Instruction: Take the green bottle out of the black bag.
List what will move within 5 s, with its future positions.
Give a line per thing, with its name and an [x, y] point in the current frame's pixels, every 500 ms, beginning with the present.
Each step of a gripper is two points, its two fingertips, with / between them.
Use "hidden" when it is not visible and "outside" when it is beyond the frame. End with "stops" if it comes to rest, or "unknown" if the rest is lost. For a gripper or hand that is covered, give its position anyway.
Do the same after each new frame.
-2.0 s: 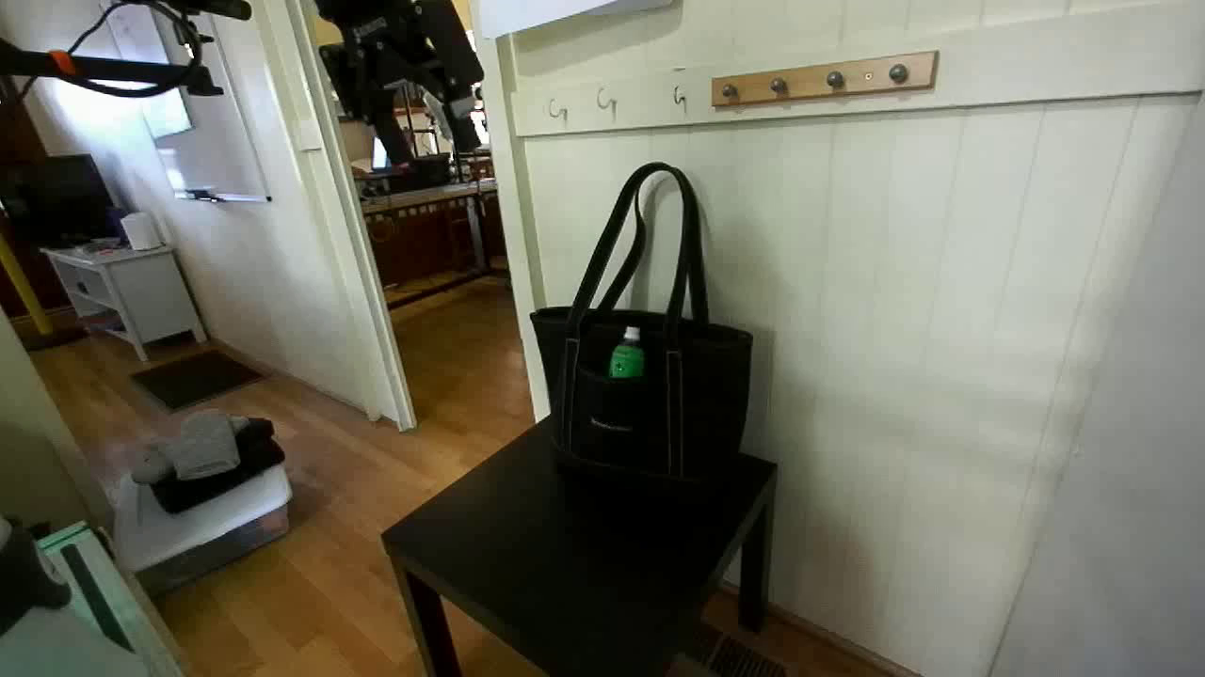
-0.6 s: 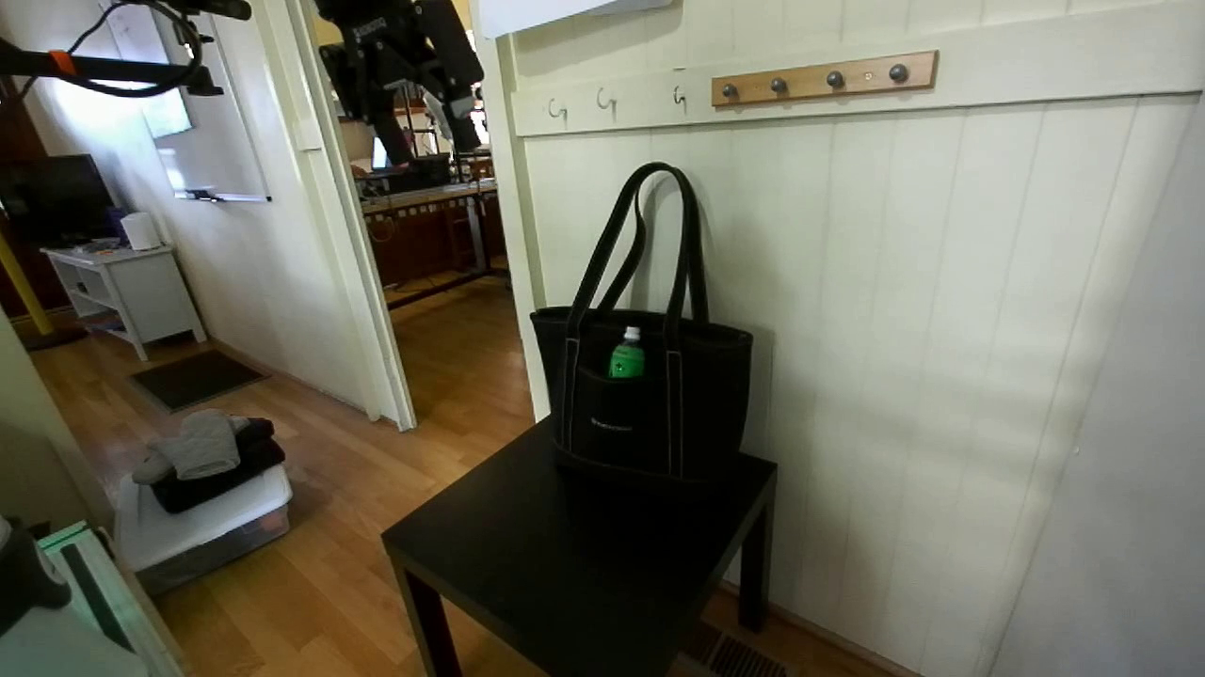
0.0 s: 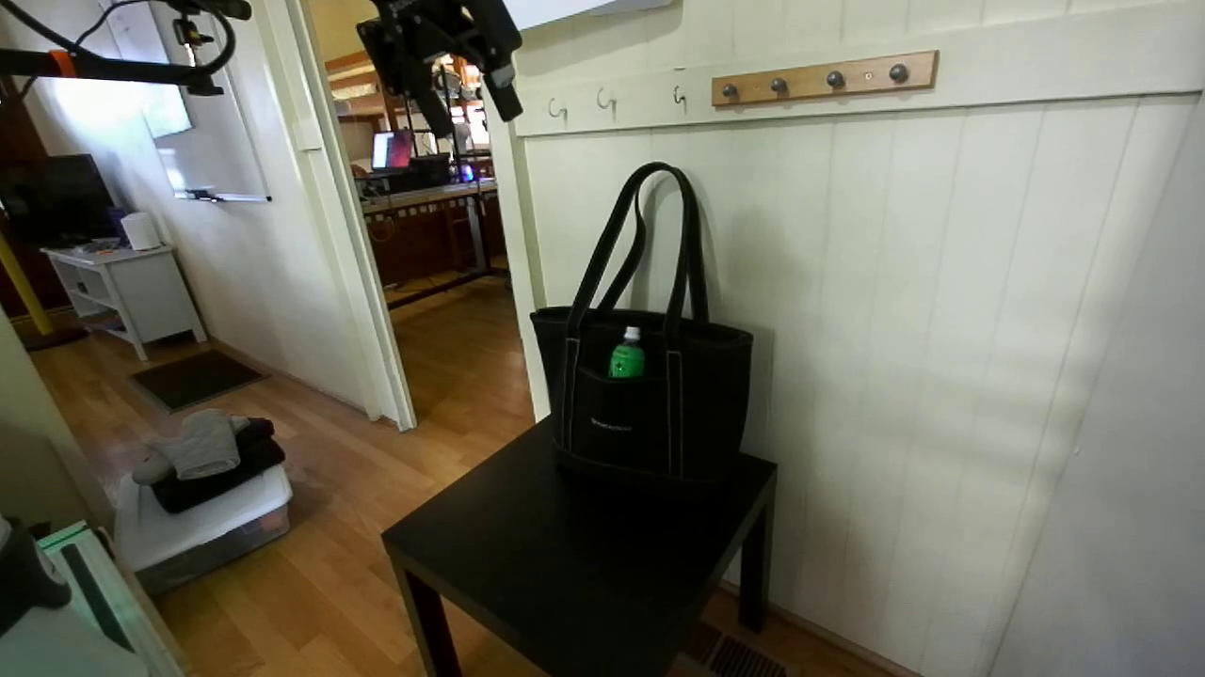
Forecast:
gripper: [513, 119]/[451, 137] [583, 100]/[521, 119] [612, 127]/[558, 142] [619, 142]/[567, 155] [622, 140]/[572, 152] [634, 149]/[592, 155] [639, 162]/[601, 164] [641, 170]/[606, 169] [647, 174]/[614, 173] [646, 180]/[623, 178] [639, 182]/[636, 181]

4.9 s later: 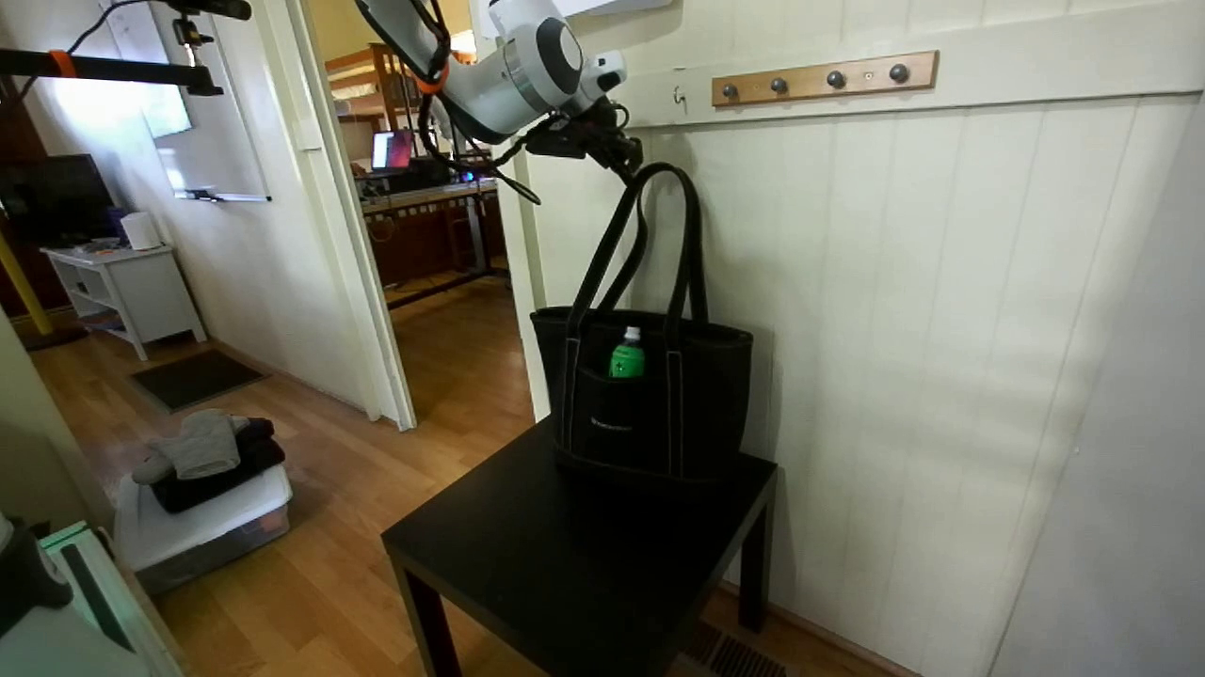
gripper: [641, 182]/[632, 181] [637, 178]/[637, 178] [623, 173]/[623, 173] [630, 178]/[610, 179] [637, 184]/[599, 186] [639, 190]/[604, 191] [633, 195]/[618, 195] [622, 189]/[619, 189] [603, 193]/[600, 194] [574, 216]/[571, 216] [557, 246]/[553, 246]

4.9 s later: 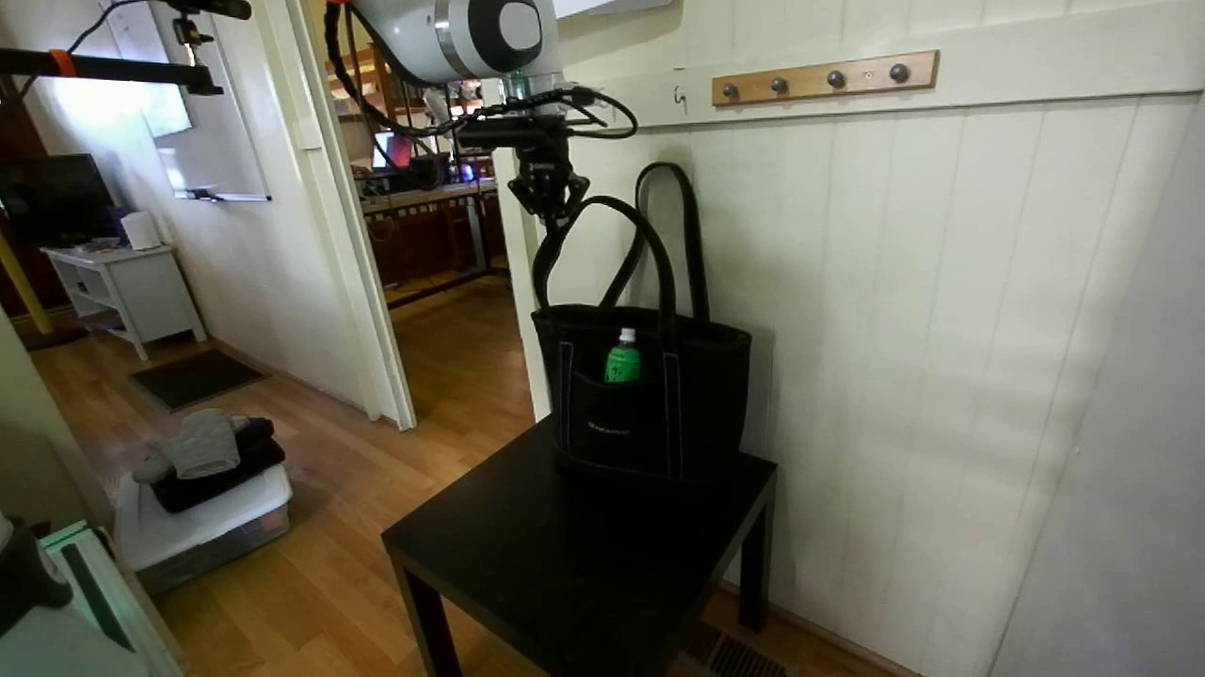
gripper: [561, 241]/[557, 241] [534, 273]/[522, 272] [541, 277]/[499, 274] [559, 261]/[505, 260] [623, 247]/[573, 250] [632, 264]/[584, 264] [633, 286]/[587, 282] [637, 311]/[592, 304] [643, 327]/[599, 319] stops

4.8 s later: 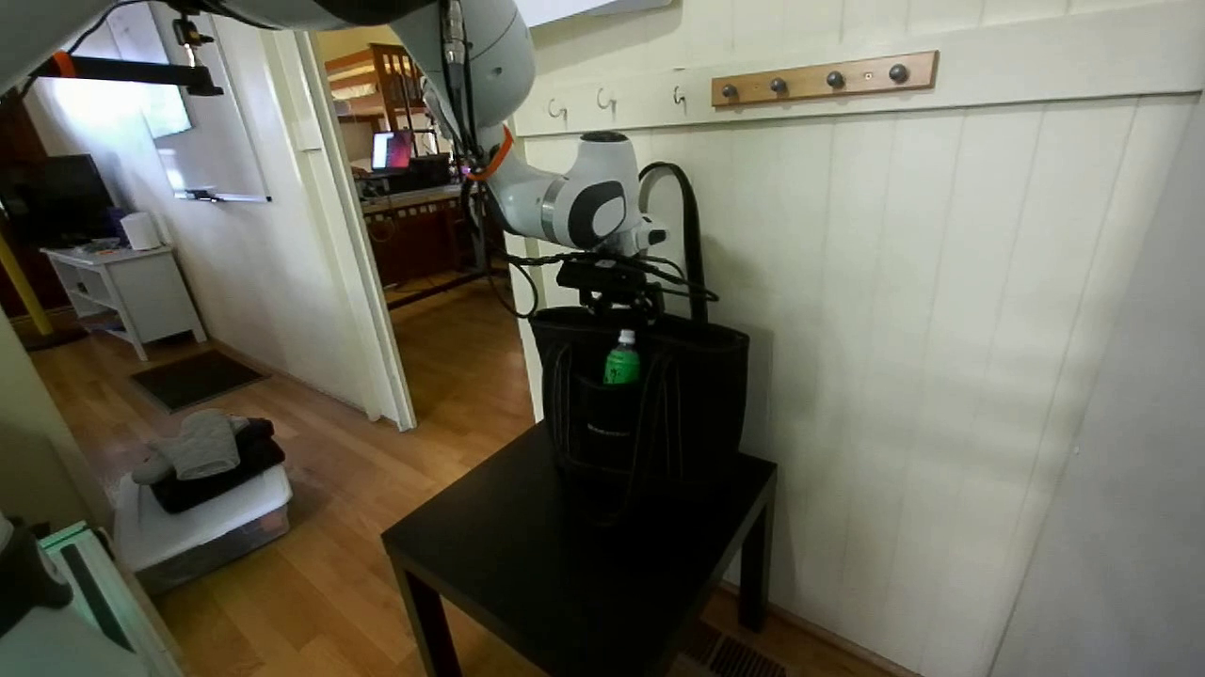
green bottle: [623, 384] [623, 384] [623, 384] [623, 382] [623, 370] [625, 340] [621, 311] [615, 283] [608, 256] [594, 265] [583, 277]
gripper: [647, 331]/[604, 324] [645, 341]/[605, 334] [644, 345]/[613, 341] [639, 341]/[622, 339] [640, 330]/[623, 328] [641, 294]/[623, 293] [641, 264]/[623, 263] [637, 228]/[619, 228] [617, 206]/[599, 208] [598, 218]/[580, 219] [590, 233]/[573, 235]

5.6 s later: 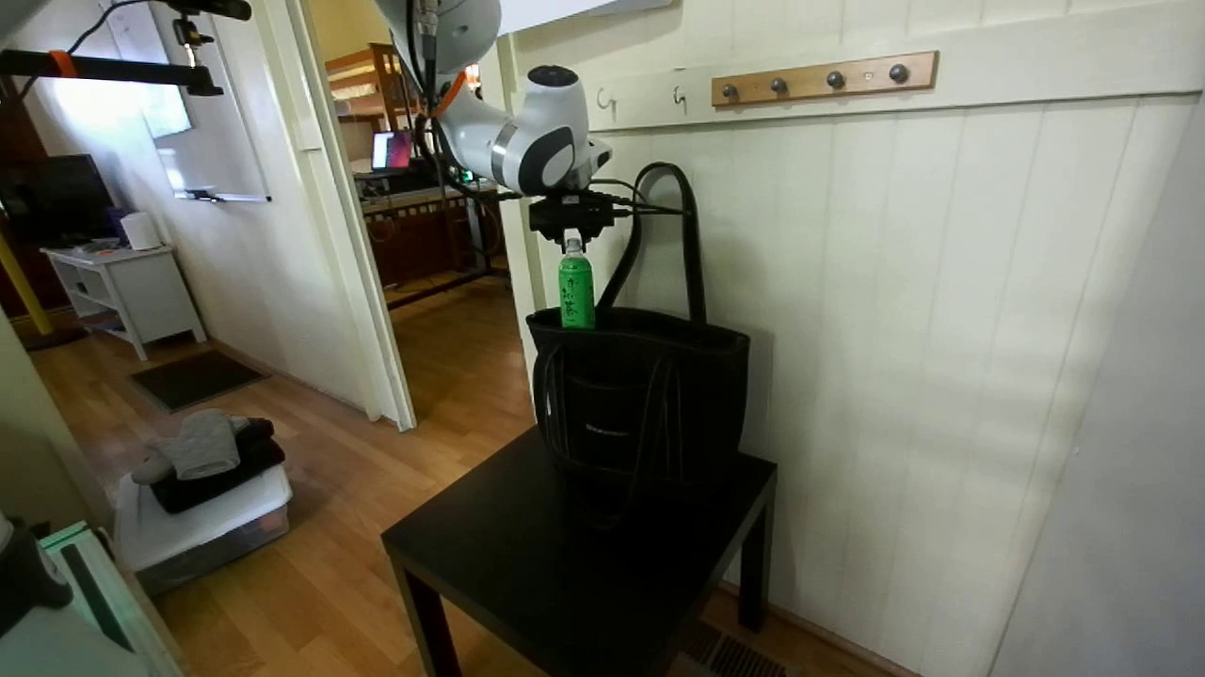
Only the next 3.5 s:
gripper: [584, 249]/[567, 251] [584, 272]/[567, 273] [591, 274]/[561, 275] [598, 266]/[555, 268] [599, 264]/[556, 264] [591, 273]/[545, 267] [584, 296]/[536, 283] [587, 303]/[539, 290]

